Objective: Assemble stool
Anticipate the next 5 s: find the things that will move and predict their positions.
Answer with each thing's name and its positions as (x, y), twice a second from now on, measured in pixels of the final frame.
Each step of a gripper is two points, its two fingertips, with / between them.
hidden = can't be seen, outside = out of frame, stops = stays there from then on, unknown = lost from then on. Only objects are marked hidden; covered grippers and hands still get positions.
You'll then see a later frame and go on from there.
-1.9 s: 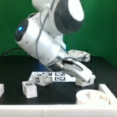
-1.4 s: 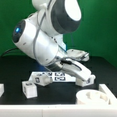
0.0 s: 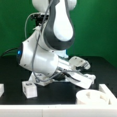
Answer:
white stool leg: (85, 80) (84, 76) (83, 73) (86, 70) (90, 65) (101, 64) (94, 66) (92, 71) (98, 74) (101, 77) (100, 81)
gripper: (82, 79)/(91, 84) (83, 77)/(87, 79) (81, 73)/(86, 74) (83, 70)/(91, 70) (87, 65)/(95, 64) (98, 64)/(107, 63) (89, 66)/(99, 65) (88, 67)/(98, 66) (97, 75)/(107, 74) (97, 78)/(108, 77) (94, 81)/(105, 80)

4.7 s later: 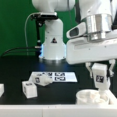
white stool leg: (101, 78) (100, 83) (99, 87) (100, 88) stops
gripper: (96, 78)/(107, 77) (93, 83)/(104, 82) (94, 87)/(105, 87) (96, 88)/(107, 87) (96, 87)/(107, 87) (85, 85)/(106, 84) (89, 76)/(112, 76) (91, 78)/(113, 76) (89, 79)/(108, 75) (94, 82)/(102, 76) (95, 85)/(99, 81)

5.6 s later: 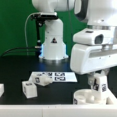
white stool leg: (100, 87) (101, 88) (103, 88) (105, 87) (106, 87) stops
round white stool seat: (90, 99) (91, 99) (92, 100) stops
gripper: (94, 84)/(101, 82) (96, 84)/(107, 84) (100, 83)/(111, 85) (105, 82)/(113, 86) (110, 83)/(112, 87) (107, 79)/outside (103, 78)/outside (99, 77)/outside (98, 78)/outside (100, 77)/(112, 73) (112, 80)/(113, 75)

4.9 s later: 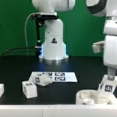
white stool leg: (107, 88) (107, 88) (106, 87) (106, 87) (105, 87) (103, 88) (102, 89) (101, 89) stops
gripper: (110, 79)/(113, 75) (113, 88)/(110, 82) (110, 87)/(111, 84) (105, 85)/(113, 84) (101, 84)/(113, 84) (98, 85)/(109, 87) (97, 85)/(106, 88) (100, 84)/(101, 88) (97, 82)/(104, 88) (93, 79)/(110, 83) (89, 81)/(111, 81)

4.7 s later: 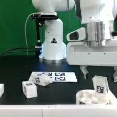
white stool leg: (101, 89) (101, 89) (101, 89) (101, 89) (101, 89) (102, 89) (103, 90) (104, 91) (107, 91) stops
gripper: (91, 80)/(111, 82) (88, 82)/(111, 81) (96, 82)/(111, 78) (96, 83)/(106, 78) (98, 85)/(104, 82) (98, 84)/(107, 82) (98, 83)/(110, 84) (98, 82)/(108, 84) (105, 82)/(109, 85) (102, 81)/(111, 87) (96, 80)/(116, 83)

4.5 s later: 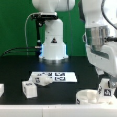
white stool leg: (106, 92) (106, 92) (106, 92) (106, 92) (106, 92) (106, 92) (106, 92) (104, 92) (102, 93) (102, 93) (97, 93)
gripper: (102, 81)/(111, 87) (96, 80)/(116, 83) (96, 81)/outside (95, 83)/(115, 79) (100, 84)/(111, 78) (103, 84)/(103, 77) (108, 94)/(103, 84) (104, 92)/(102, 87) (99, 90)/(104, 87) (98, 89)/(108, 88) (90, 89)/(102, 91)

